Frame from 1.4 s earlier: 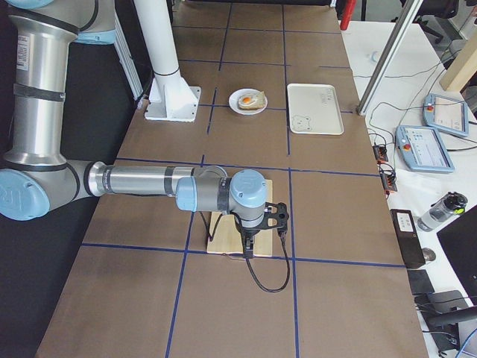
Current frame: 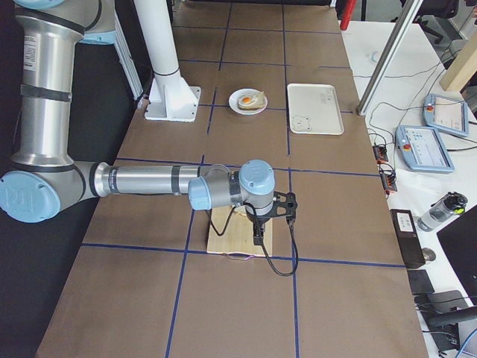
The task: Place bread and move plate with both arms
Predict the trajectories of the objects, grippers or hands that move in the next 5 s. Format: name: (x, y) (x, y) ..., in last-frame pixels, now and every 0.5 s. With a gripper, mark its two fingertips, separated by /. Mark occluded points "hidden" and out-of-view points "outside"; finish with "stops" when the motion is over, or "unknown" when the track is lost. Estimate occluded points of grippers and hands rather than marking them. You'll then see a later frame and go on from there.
plain bread slice: (251, 210) (251, 210) (251, 210) (251, 211) (251, 211) (252, 210) (255, 202) (262, 183) (273, 157) (280, 131) (266, 104)
robot's right gripper: (260, 209)/(258, 233) (251, 201)/(249, 222) (251, 203)/(249, 223) (251, 206)/(249, 222) (251, 210)/(249, 222) (250, 214)/(250, 217) (252, 208)/(252, 210) (257, 194)/(257, 194) (265, 171)/(265, 171) (281, 118)/(281, 118) (268, 84)/(268, 84)

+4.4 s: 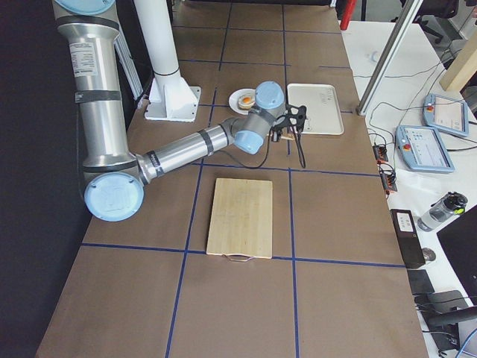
plain bread slice: (282, 134) (268, 108) (254, 83) (254, 89) (254, 95) (253, 99) stops
robot's left gripper: outside outside outside outside outside outside outside outside (269, 9)/(271, 10) (265, 39)/(269, 38) (255, 68)/(262, 64)
robot's right gripper: (281, 125)/(281, 125) (271, 87)/(271, 87) (251, 80)/(251, 80) (250, 89)/(250, 89) (252, 94)/(252, 94) (256, 99)/(256, 100) (260, 94)/(260, 106) (273, 99)/(273, 114) (281, 120)/(285, 134) (281, 150)/(288, 167) (277, 170)/(283, 191)

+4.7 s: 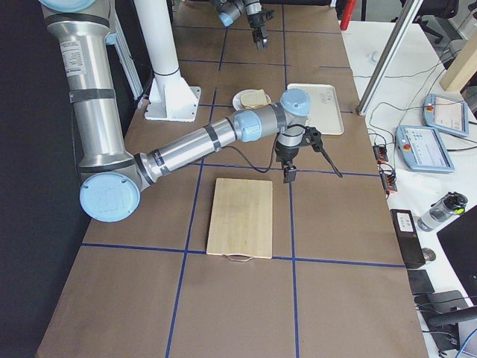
plain bread slice: (253, 99) (253, 99) (253, 99) (253, 99) (253, 99) (253, 100) (258, 98) (264, 95) (282, 97) (303, 100) (317, 102)
white round plate: (252, 103) (252, 103) (252, 103) (252, 103) (252, 103) (252, 102) (256, 99) (261, 95) (279, 97) (299, 100) (314, 103)
toast with fried egg: (254, 103) (254, 103) (254, 103) (254, 103) (254, 103) (254, 103) (259, 100) (265, 97) (282, 99) (303, 102) (317, 104)
robot's left gripper: (260, 50)/(265, 48) (251, 77)/(257, 73) (246, 88)/(251, 86) (242, 94)/(245, 92) (240, 97)/(243, 96) (241, 98)/(243, 97) (243, 92)/(243, 92) (256, 85)/(257, 85) (281, 89)/(282, 89) (297, 97)/(298, 96) (300, 99)/(300, 98)
robot's right gripper: (279, 162)/(286, 181) (276, 172)/(282, 194) (274, 176)/(280, 197) (274, 176)/(279, 198) (274, 177)/(279, 199) (273, 178)/(278, 200) (273, 181)/(278, 202) (271, 186)/(277, 208) (271, 187)/(276, 209) stops

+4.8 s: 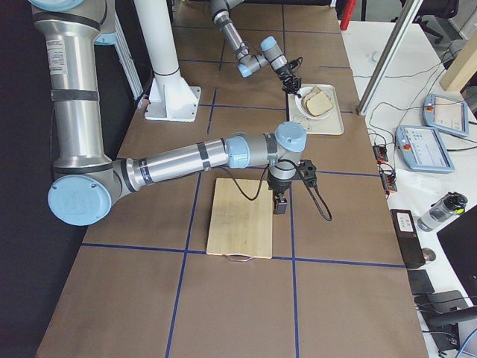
robot's left gripper: (299, 99)/(300, 98) (303, 95)/(306, 94) (301, 74)/(313, 69) (304, 40)/(315, 36) (305, 11)/(312, 7) outside outside outside outside outside/(264, 0) outside
robot's right gripper: (271, 190)/(276, 212) (271, 190)/(276, 212) (272, 190)/(276, 212) (272, 191)/(277, 213) (272, 192)/(276, 215) (272, 194)/(276, 216) (272, 195)/(276, 217) (272, 200)/(276, 222) (270, 206)/(272, 229) (269, 210)/(270, 234) (268, 219)/(267, 244)

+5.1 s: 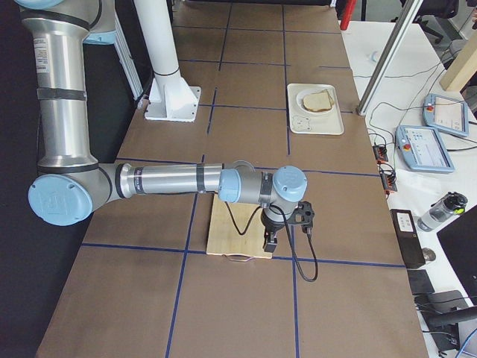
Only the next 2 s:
robot's right gripper: (264, 224)/(264, 250) (256, 235)/(256, 262) (256, 236)/(256, 264) stops

